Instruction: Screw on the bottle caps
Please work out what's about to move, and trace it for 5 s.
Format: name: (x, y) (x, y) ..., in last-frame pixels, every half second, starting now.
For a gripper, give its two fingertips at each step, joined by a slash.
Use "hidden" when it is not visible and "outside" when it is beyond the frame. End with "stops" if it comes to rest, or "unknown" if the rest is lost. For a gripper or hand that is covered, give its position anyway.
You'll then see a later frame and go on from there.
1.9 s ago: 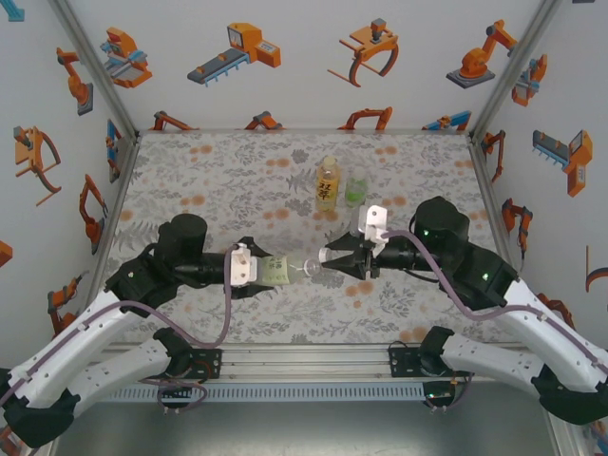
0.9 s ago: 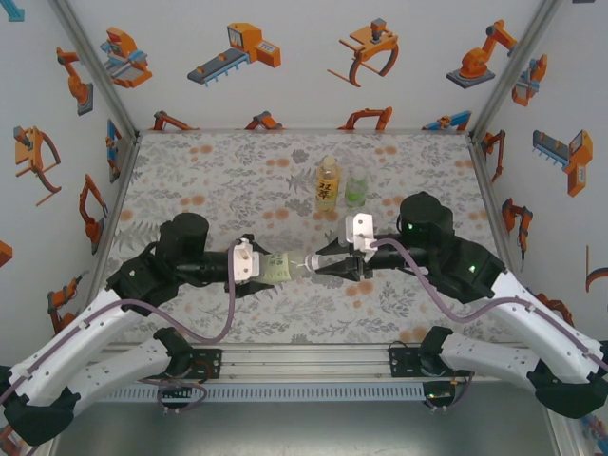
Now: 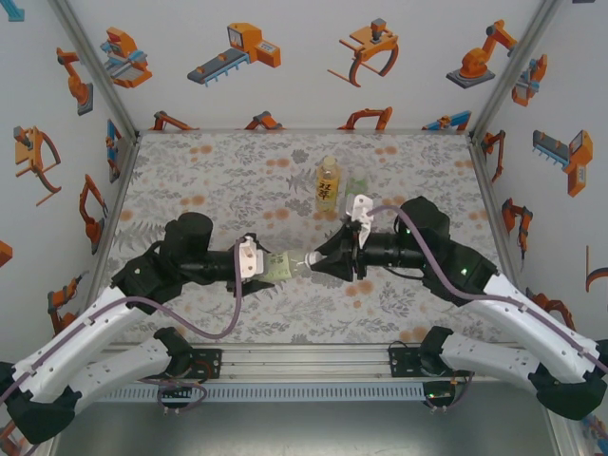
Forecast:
clear bottle with pale green label: (282, 265) (285, 254) (290, 256) (291, 270) (289, 272) (288, 267) (288, 260) (287, 254) (288, 262) (290, 271) (291, 275)
white bottle cap: (313, 258) (312, 246) (321, 251) (325, 266) (323, 269) (320, 262) (317, 253) (314, 245) (318, 256) (322, 266) (324, 271)
robot's left gripper: (279, 256)/(280, 281) (279, 246)/(283, 269) (289, 248)/(290, 272) (291, 260)/(290, 285) (289, 265)/(287, 290) (288, 263)/(286, 288) (283, 252)/(286, 275) (282, 247)/(286, 270) (291, 256)/(291, 280) (291, 266)/(289, 291) (291, 267)/(289, 291)
robot's right gripper: (308, 254)/(311, 241) (319, 226)/(325, 232) (322, 216)/(337, 220) (323, 260)/(328, 232) (323, 279)/(321, 258) (317, 270)/(317, 254) (318, 230)/(325, 228) (324, 223)/(330, 231) (331, 224)/(345, 217) (322, 276)/(322, 252) (320, 280)/(319, 259)

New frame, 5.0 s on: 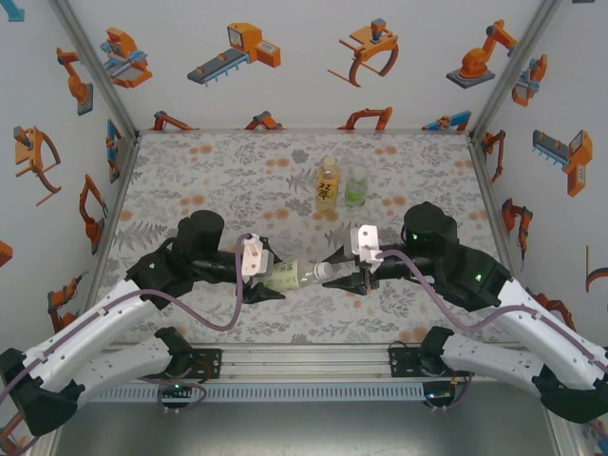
clear bottle with pale green label: (291, 275) (290, 271) (289, 260) (293, 261) (294, 267) (294, 275) (294, 276) (294, 259) (295, 265) (296, 271) (296, 278)
white bottle cap: (324, 271) (322, 265) (317, 252) (323, 253) (325, 261) (327, 271) (326, 272) (321, 252) (325, 259) (329, 266) (329, 274)
robot's left gripper: (291, 267)/(289, 291) (291, 265)/(289, 289) (286, 251)/(289, 275) (290, 253)/(291, 276) (294, 264)/(292, 288) (295, 267)/(291, 291) (295, 267)/(291, 291) (292, 253)/(293, 276) (294, 250)/(295, 273) (298, 261)/(296, 285) (298, 273)/(293, 296)
robot's right gripper: (320, 280)/(319, 259) (318, 269)/(319, 254) (321, 233)/(327, 235) (328, 227)/(338, 232) (327, 254)/(336, 232) (322, 281)/(322, 258) (320, 272)/(321, 256) (325, 232)/(331, 234) (333, 226)/(343, 233) (343, 241)/(356, 222) (327, 287)/(325, 261)

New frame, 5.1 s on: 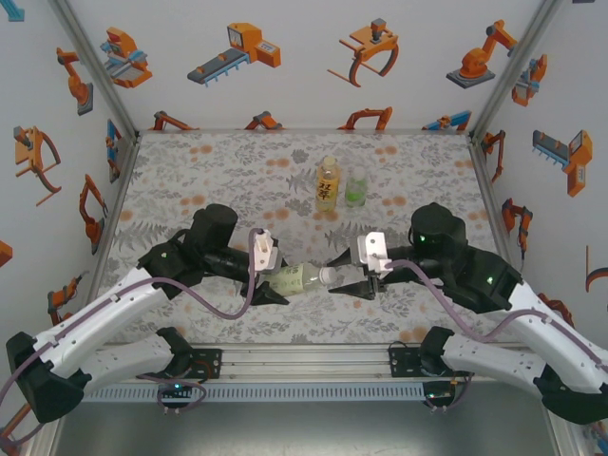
clear bottle with pale green label: (295, 279) (296, 277) (300, 264) (303, 262) (307, 267) (314, 272) (316, 273) (323, 250) (329, 235) (333, 236) (332, 253)
white bottle cap: (329, 276) (329, 273) (328, 257) (333, 256) (334, 262) (341, 269) (343, 269) (344, 236) (348, 216) (353, 219) (354, 239)
robot's left gripper: (298, 273)/(293, 296) (299, 270)/(295, 293) (300, 257)/(299, 279) (303, 255)/(302, 278) (318, 260)/(311, 284) (325, 268)/(312, 293) (326, 268)/(313, 294) (328, 247)/(323, 273) (327, 229)/(336, 248) (328, 227)/(336, 246) (342, 264)/(334, 287)
robot's right gripper: (326, 287)/(324, 264) (324, 275)/(325, 259) (334, 234)/(341, 236) (339, 226)/(349, 232) (335, 237)/(339, 212) (335, 271)/(329, 242) (336, 276)/(331, 255) (337, 224)/(341, 209) (363, 186)/(370, 192) (360, 185)/(376, 186) (357, 255)/(360, 222)

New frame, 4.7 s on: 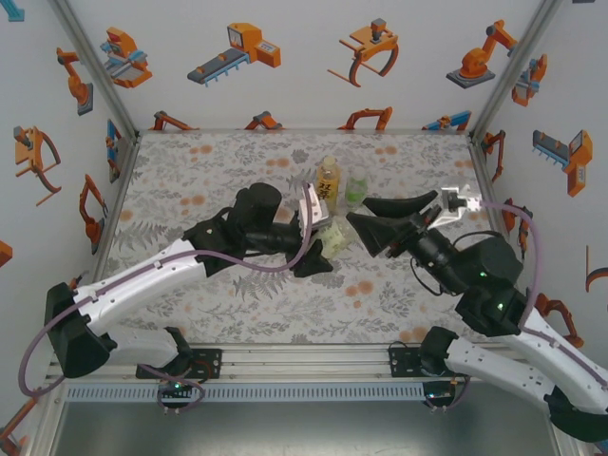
clear bottle with pale green label: (334, 237) (330, 268) (328, 269) (327, 247) (321, 260) (315, 273) (310, 285) (309, 294) (307, 284) (303, 265) (300, 256)
white bottle cap: (355, 219) (353, 256) (350, 257) (347, 232) (343, 246) (339, 260) (336, 274) (335, 285) (335, 274) (332, 255) (328, 248)
robot's left gripper: (335, 237)/(340, 257) (340, 278)/(326, 301) (339, 284)/(324, 307) (335, 240)/(337, 265) (311, 217)/(323, 236) (315, 222)/(325, 242) (311, 287)/(305, 308) (310, 298)/(302, 317) (311, 292)/(304, 312) (304, 256)/(308, 278) (305, 245)/(310, 267)
robot's right gripper: (364, 199)/(377, 187) (355, 275)/(352, 241) (353, 274)/(350, 255) (348, 207)/(355, 197) (343, 175)/(351, 179) (339, 189)/(354, 185) (343, 264)/(347, 239) (329, 286)/(328, 268) (329, 274)/(331, 260) (339, 232)/(346, 236) (335, 232)/(344, 240)

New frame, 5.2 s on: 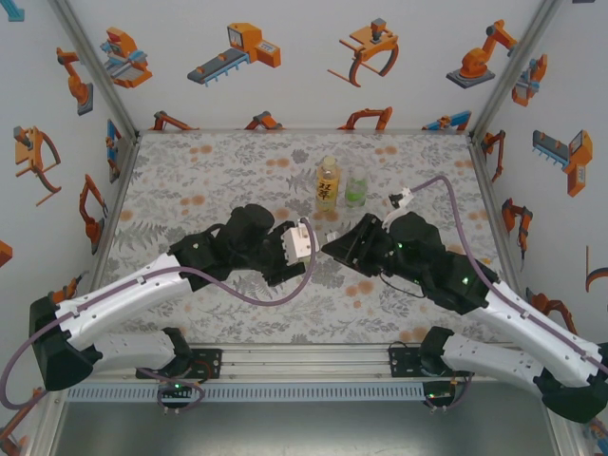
clear bottle with pale green label: (299, 255) (301, 256) (300, 256) (296, 230) (291, 194) (292, 185) stops
white bottle cap: (327, 247) (329, 245) (324, 241) (306, 208) (292, 171) (290, 162) stops
robot's left gripper: (305, 245)/(311, 267) (310, 250)/(313, 273) (306, 236)/(315, 274) (258, 216)/(281, 247) (235, 217)/(264, 241) (236, 219)/(264, 243) (238, 220)/(265, 244) (232, 219)/(263, 238) (199, 219)/(233, 227) (175, 230)/(209, 231) (175, 216)/(207, 215)
robot's right gripper: (335, 231)/(345, 239) (335, 224)/(345, 230) (331, 223)/(341, 227) (303, 191)/(315, 192) (286, 154)/(299, 152) (281, 148)/(293, 145) (277, 148)/(295, 143) (310, 132)/(338, 126) (397, 198)/(434, 198) (415, 230)/(449, 233) (416, 212)/(447, 217)

